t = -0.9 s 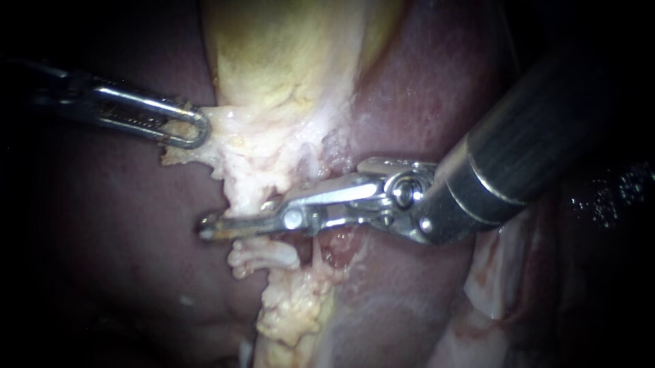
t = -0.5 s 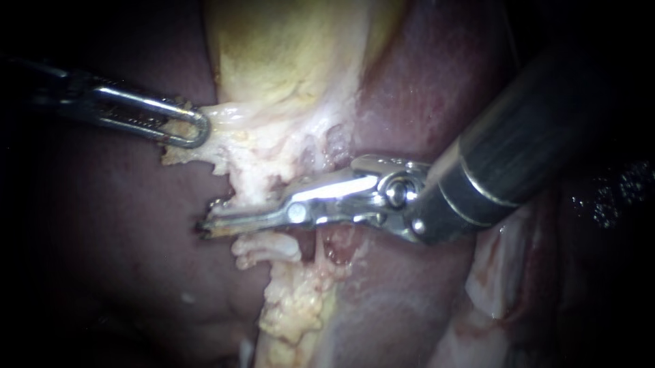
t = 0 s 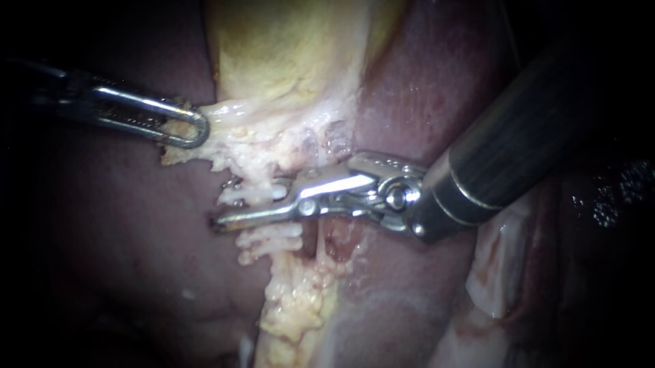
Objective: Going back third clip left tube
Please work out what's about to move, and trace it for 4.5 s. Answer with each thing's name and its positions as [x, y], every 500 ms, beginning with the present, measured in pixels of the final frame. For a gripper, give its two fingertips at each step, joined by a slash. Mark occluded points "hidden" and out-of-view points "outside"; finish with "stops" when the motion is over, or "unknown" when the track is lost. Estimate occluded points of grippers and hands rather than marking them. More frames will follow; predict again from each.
right gripper: [219, 213]/[215, 223] [246, 200]/[236, 225] [273, 187]/[257, 227] [267, 185]/[251, 226] [252, 186]/[238, 226] [237, 188]/[225, 225] [260, 183]/[258, 229] [314, 178]/[319, 239] [361, 178]/[366, 244] [372, 178]/[379, 244]

